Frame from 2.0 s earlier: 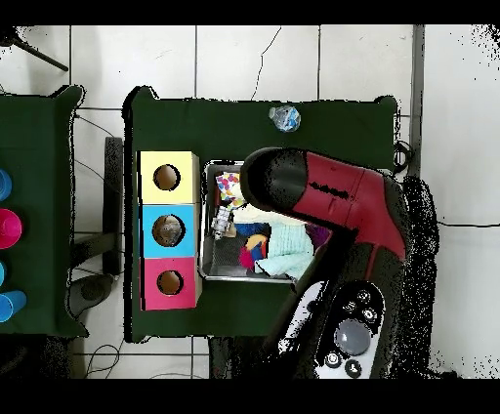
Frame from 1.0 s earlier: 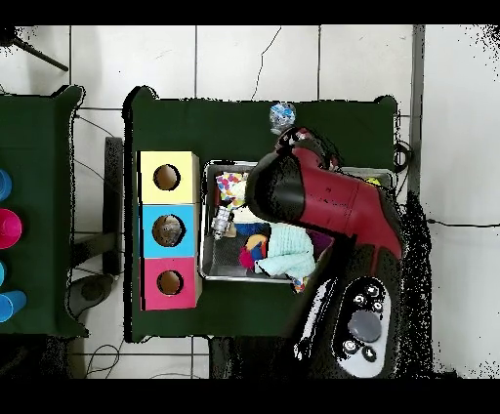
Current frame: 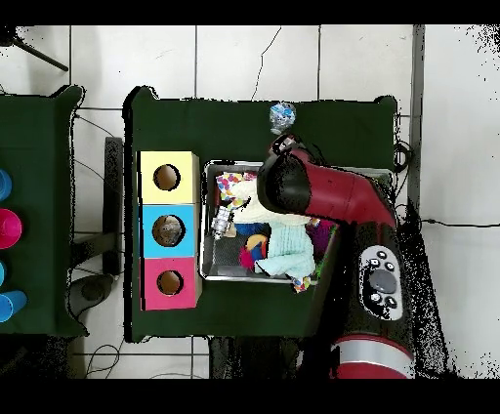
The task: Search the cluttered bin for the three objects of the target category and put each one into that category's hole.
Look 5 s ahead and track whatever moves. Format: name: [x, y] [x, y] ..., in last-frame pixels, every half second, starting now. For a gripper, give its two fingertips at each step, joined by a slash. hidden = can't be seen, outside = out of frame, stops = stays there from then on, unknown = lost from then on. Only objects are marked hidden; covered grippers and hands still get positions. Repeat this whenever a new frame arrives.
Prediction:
gripper: [304, 144]/[304, 144] [281, 179]/[281, 179] [290, 181]/[290, 181] [303, 173]/[303, 173] [298, 148]/[298, 148] [283, 121]/[294, 129] [284, 103]/[298, 113] [291, 97]/[305, 106] [287, 101]/[300, 110] [276, 102]/[290, 110] [264, 100]/[278, 107]

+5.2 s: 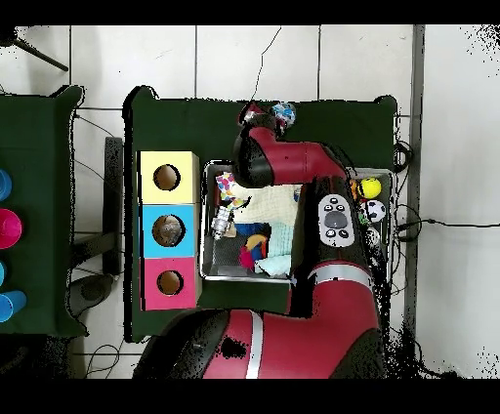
gripper: [260, 100]/[274, 107] [259, 105]/[273, 111] [269, 105]/[284, 111] [278, 100]/[292, 106] [283, 101]/[297, 108] [283, 102]/[297, 108] [283, 102]/[297, 109] [283, 102]/[297, 109] [282, 102]/[297, 109] [279, 104]/[293, 110] [277, 107]/[291, 113]

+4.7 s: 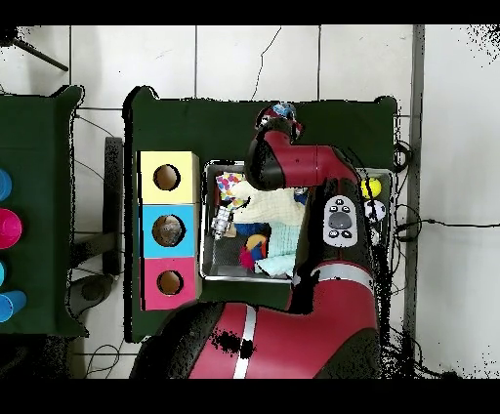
gripper: [278, 105]/[292, 111] [277, 109]/[291, 115] [279, 113]/[293, 119] [282, 119]/[295, 124] [281, 116]/[294, 121] [279, 111]/[293, 116] [278, 110]/[292, 116] [272, 111]/[286, 116] [271, 111]/[284, 117] [270, 117]/[284, 122] [273, 125]/[287, 130]

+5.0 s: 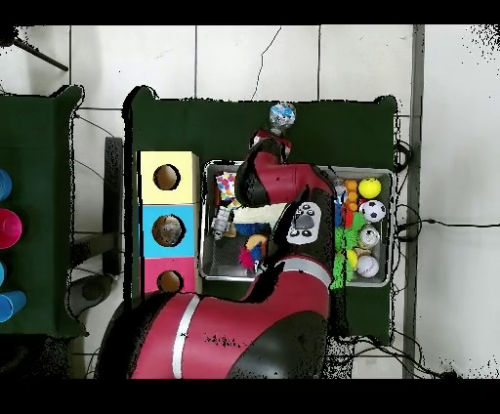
gripper: [273, 125]/[287, 129] [279, 128]/[292, 133] [280, 131]/[293, 136] [280, 127]/[294, 132] [284, 120]/[297, 126] [278, 118]/[291, 125] [268, 120]/[280, 127] [264, 123]/[277, 130] [276, 127]/[289, 133] [285, 128]/[298, 134] [287, 123]/[300, 130]

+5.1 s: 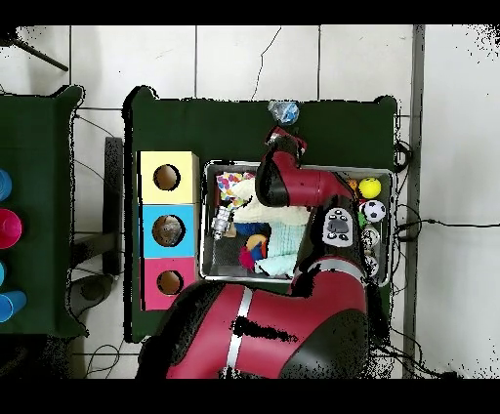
gripper: [286, 119]/[299, 126] [282, 115]/[294, 121] [286, 117]/[287, 117] [283, 117]/[283, 117] [281, 108]/[281, 108] [290, 94]/[290, 94] [284, 84]/[298, 93] [283, 89]/[298, 97] [277, 94]/[292, 100] [275, 105]/[289, 111] [291, 105]/[305, 110]

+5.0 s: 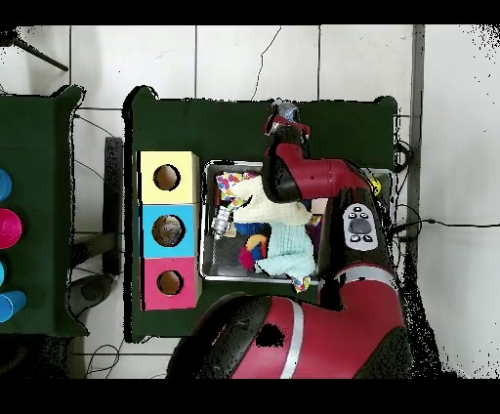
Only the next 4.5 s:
gripper: [285, 104]/[299, 109] [303, 105]/[317, 110] [293, 97]/[307, 102] [279, 87]/[293, 93] [277, 93]/[291, 98] [283, 102]/[297, 106] [289, 109]/[303, 113] [309, 110]/[322, 116] [308, 101]/[322, 108] [272, 100]/[286, 105]

